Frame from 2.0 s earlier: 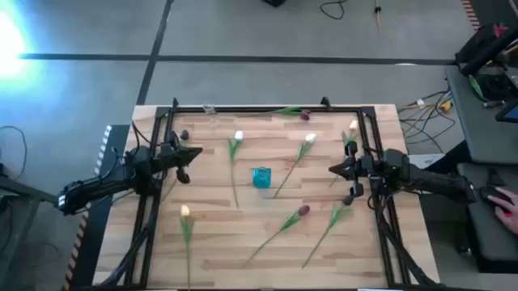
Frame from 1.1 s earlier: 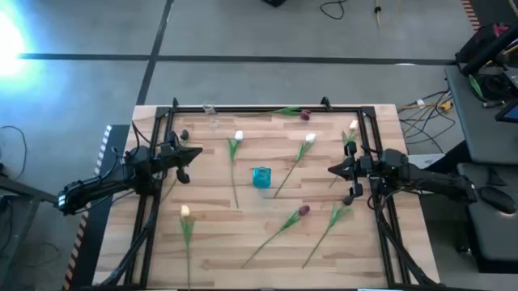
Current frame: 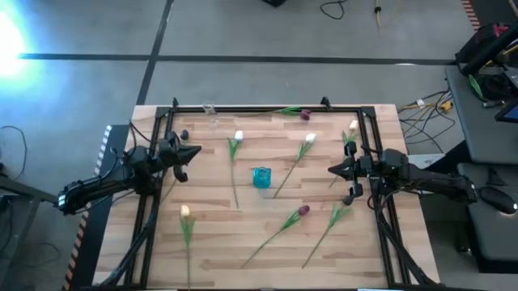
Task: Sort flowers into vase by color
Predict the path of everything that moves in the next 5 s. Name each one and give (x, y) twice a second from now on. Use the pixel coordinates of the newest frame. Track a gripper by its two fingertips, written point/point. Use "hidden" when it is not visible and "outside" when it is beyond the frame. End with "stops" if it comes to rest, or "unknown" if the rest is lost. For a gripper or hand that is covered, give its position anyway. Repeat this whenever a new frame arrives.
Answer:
robot's left gripper: (201, 148)/(201, 148) (199, 152)/(199, 152) (203, 153)/(203, 153) (203, 156)/(203, 156) (206, 159)/(206, 159) (207, 163)/(207, 163) (224, 166)/(224, 166) (238, 170)/(238, 170) (235, 168)/(235, 168) (231, 152)/(235, 155) (235, 149)/(240, 152)

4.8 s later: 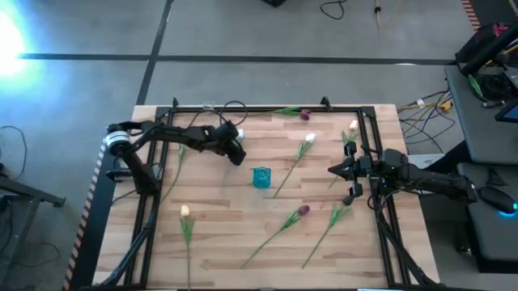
white tulip: (229, 161) (226, 160) (223, 142) (220, 120) (217, 99) (213, 92) (208, 90) (204, 87) (206, 91) (207, 97) (202, 100)
robot's left gripper: (233, 149)/(238, 153) (237, 150)/(238, 150) (243, 136)/(243, 136) (236, 109)/(236, 109) (223, 86)/(223, 86) (203, 67)/(203, 67) (202, 66)/(202, 66) (204, 74)/(204, 74) (210, 83)/(211, 83) (209, 87)/(212, 90) (202, 91)/(207, 96)

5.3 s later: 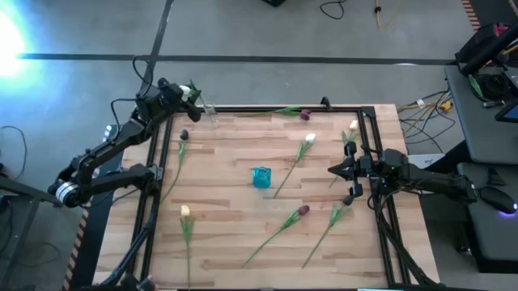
white tulip: (198, 101) (201, 96) (198, 96) (197, 94) (196, 92) stops
robot's left gripper: (195, 85)/(200, 90) (195, 74)/(201, 79) (187, 78)/(197, 85) (177, 77)/(188, 84) (185, 84)/(195, 93) (182, 92)/(192, 101) (174, 91)/(184, 101) (199, 123)/(199, 123) (183, 144)/(184, 144) (180, 149)/(186, 154) (181, 151)/(187, 155)

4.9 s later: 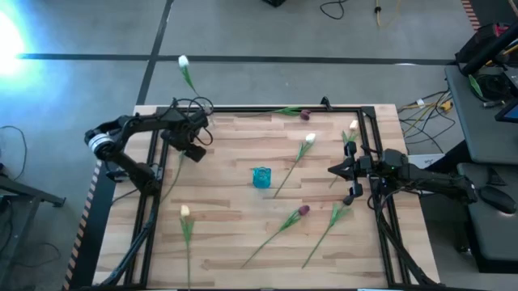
white tulip: (195, 89) (190, 90) (185, 95) stops
black tulip: (177, 164) (179, 164) (181, 160) (199, 154) (221, 149) (238, 145) (234, 141) (238, 144) (249, 150) (259, 152) (263, 150)
robot's left gripper: (182, 150)/(188, 154) (185, 152)/(187, 154) (187, 150)/(187, 150) (193, 150)/(193, 150) (221, 157)/(221, 157) (239, 145)/(239, 145) (233, 140)/(233, 140) (237, 145)/(237, 145) (251, 152)/(251, 152) (260, 154)/(260, 154) (264, 148)/(264, 148)

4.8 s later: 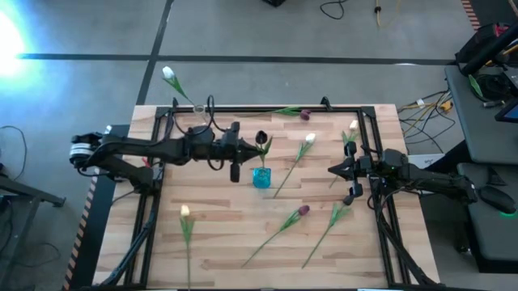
black tulip: (263, 152) (264, 146) (263, 147) (279, 149) (282, 153) (281, 150) stops
pale peach tulip: (345, 151) (345, 151) (345, 151) (345, 151) (345, 151) (345, 151) (345, 151) (345, 151) (345, 151) (345, 148) (342, 140)
robot's left gripper: (263, 151)/(263, 151) (264, 146)/(264, 148) (261, 147)/(261, 156) (249, 151)/(250, 160) (233, 155)/(233, 160) (231, 155)/(232, 159) (231, 154)/(232, 159) (231, 156)/(231, 160) (227, 156)/(227, 160) (226, 157)/(227, 161) (222, 153)/(222, 157)
robot's right gripper: (328, 171)/(328, 171) (328, 171)/(328, 171) (328, 171)/(328, 171) (328, 171)/(328, 171) (329, 168)/(329, 168) (335, 136)/(335, 135) (338, 134)/(343, 133) (343, 136)/(349, 136) (348, 140)/(353, 141) (349, 140)/(350, 140) (341, 130)/(341, 130)

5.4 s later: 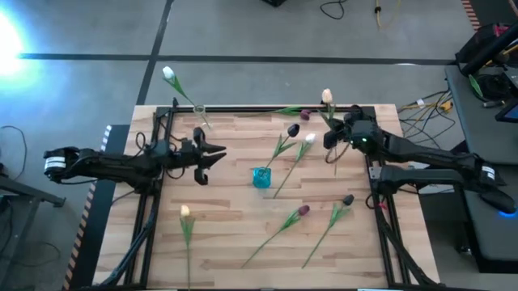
pale peach tulip: (332, 128) (313, 144) (293, 159) (276, 172) (260, 182) (255, 182) (254, 180) (238, 149) (223, 118) (212, 88) (204, 64)
robot's left gripper: (226, 149)/(227, 153) (241, 153)/(241, 157) (247, 163)/(246, 168) (255, 169)/(253, 179) (259, 174)/(255, 185) (258, 177)/(254, 187) (258, 179)/(258, 180) (254, 166)/(254, 166) (225, 118)/(225, 118) (208, 73)/(208, 74) (206, 67)/(206, 67)
robot's right gripper: (330, 119)/(330, 118) (318, 121)/(319, 121) (296, 156)/(296, 156) (270, 172)/(270, 172) (256, 179)/(256, 179) (253, 176)/(254, 176) (253, 175)/(253, 175) (258, 166)/(260, 163) (265, 169)/(265, 168) stops

